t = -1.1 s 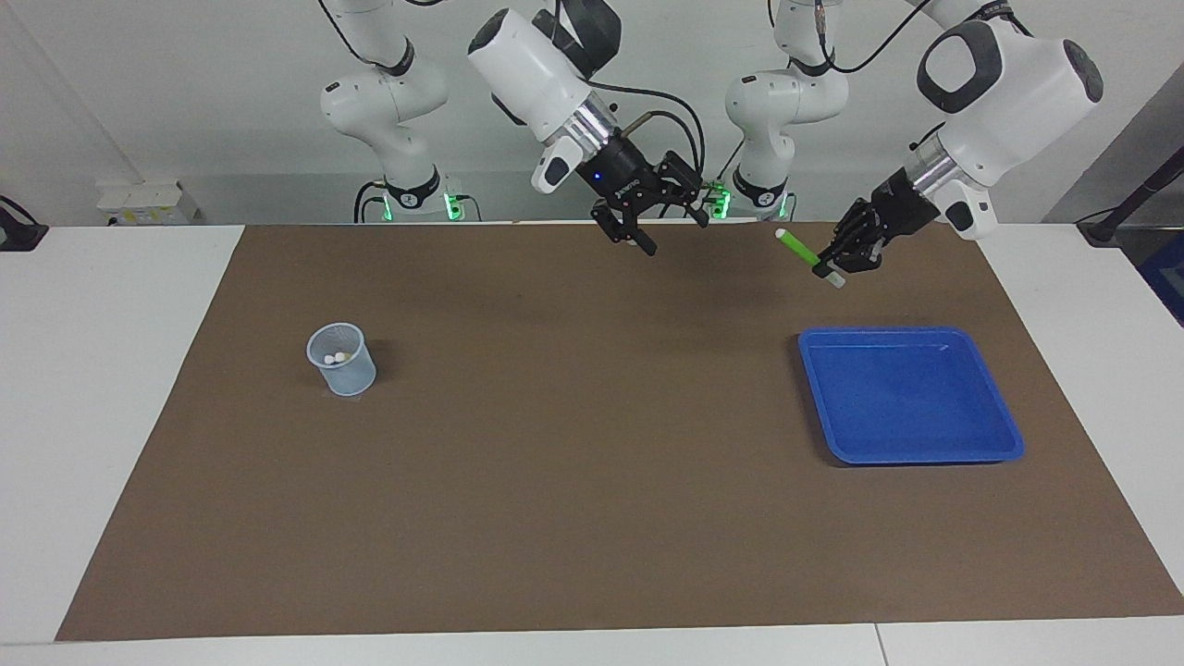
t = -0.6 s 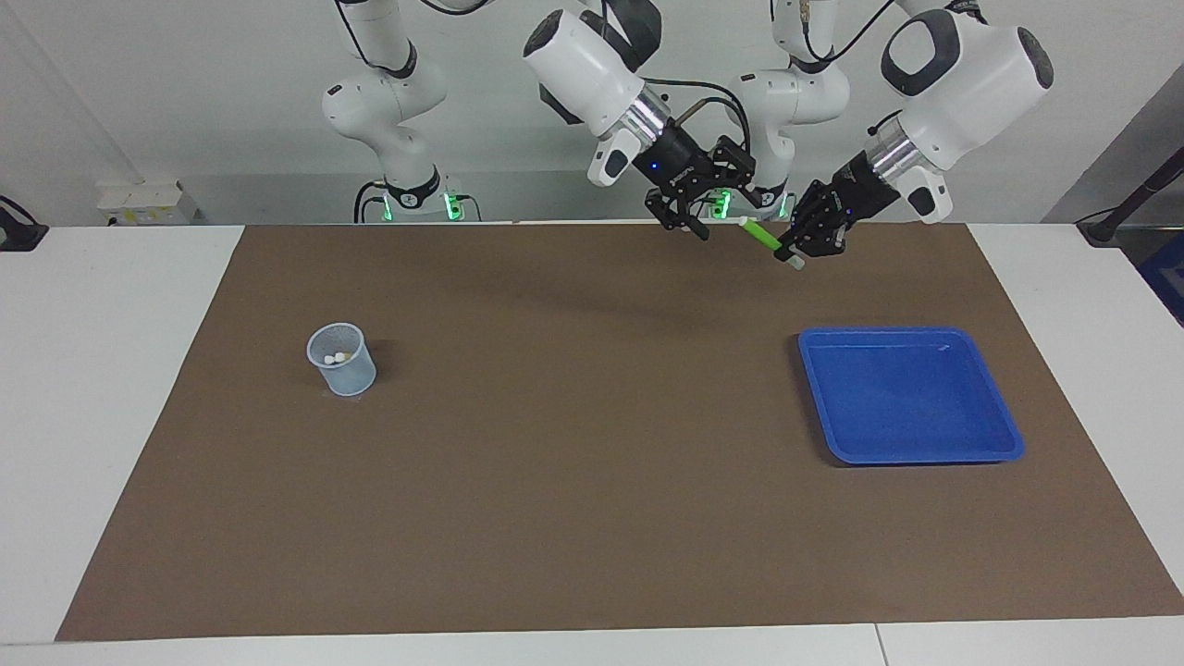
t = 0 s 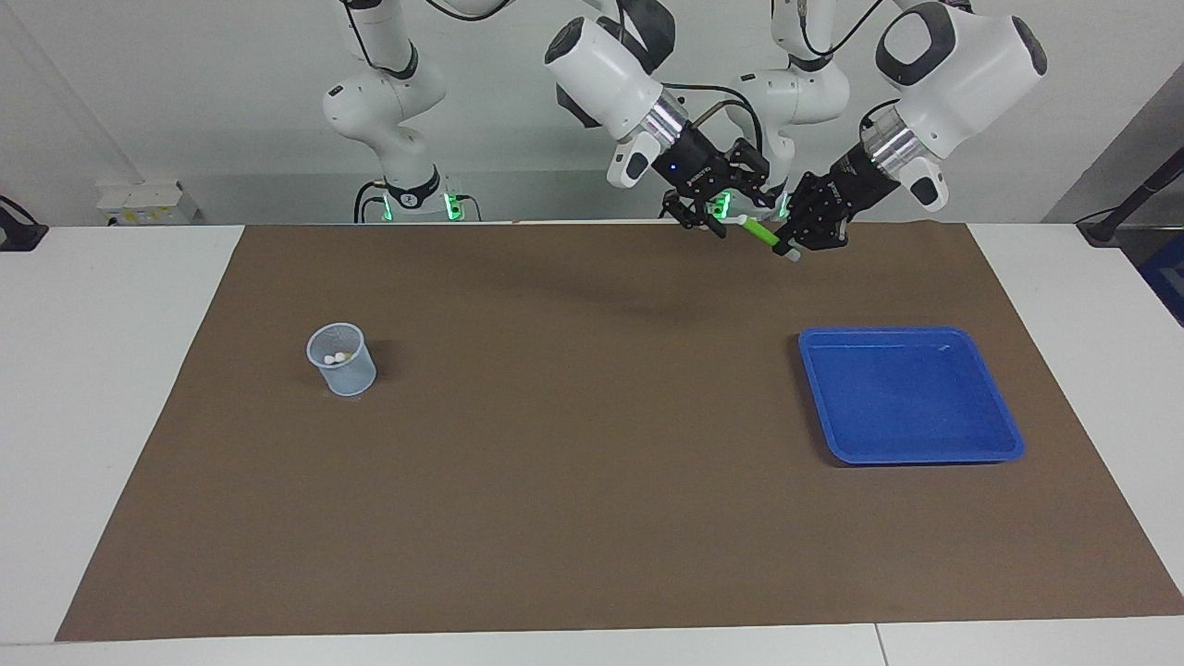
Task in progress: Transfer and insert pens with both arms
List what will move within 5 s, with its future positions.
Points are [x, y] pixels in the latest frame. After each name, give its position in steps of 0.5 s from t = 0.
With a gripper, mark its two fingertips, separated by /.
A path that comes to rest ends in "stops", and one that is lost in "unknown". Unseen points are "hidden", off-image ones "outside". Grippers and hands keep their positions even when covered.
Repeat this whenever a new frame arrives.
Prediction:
green pen: [768, 237] [765, 235] [762, 235] [762, 235] [759, 240] [712, 261] [564, 287] [382, 310] [337, 325] [344, 337] [347, 353]
robot's left gripper: [778, 252]/[775, 244] [777, 250]/[774, 242] [773, 249]/[771, 241] [774, 249]/[772, 241] [775, 252]/[770, 238] [782, 253]/[776, 216] [801, 238]/[817, 213] [819, 229]/[850, 212] [851, 213]/[891, 201] [869, 203]/[914, 190] [881, 198]/[927, 184]
robot's right gripper: [728, 234]/[774, 206] [746, 231]/[763, 220] [746, 233]/[763, 223] [750, 232]/[760, 226] [749, 235]/[759, 229] [714, 262]/[724, 256] [558, 284]/[569, 279] [372, 314]/[383, 309] [317, 318]/[328, 313] [335, 329]/[346, 325] [339, 337]/[368, 325]

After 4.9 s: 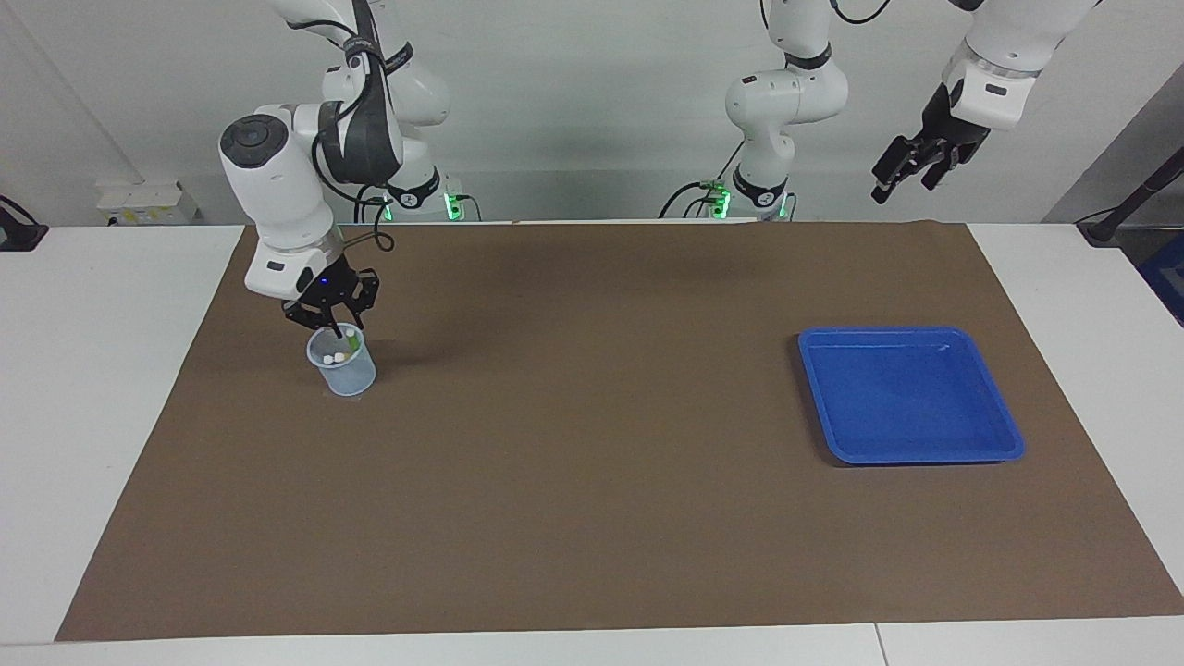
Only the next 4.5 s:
robot's left gripper: [880, 198]/[927, 184] [884, 196]/[930, 182] [897, 180]/[944, 167] [917, 170]/[967, 157] [912, 178]/[963, 166] [903, 212]/[956, 201] [910, 217]/[967, 208] [907, 221]/[964, 213] [898, 223]/[955, 216] [888, 230]/[946, 224]
robot's right gripper: [341, 335]/[359, 328] [322, 318]/[379, 297] [302, 247]/[365, 227] [295, 210]/[363, 192] [295, 217]/[364, 200] [303, 229]/[371, 213] [291, 230]/[361, 215] [282, 208]/[354, 195] [272, 210]/[345, 198] [274, 216]/[346, 207]

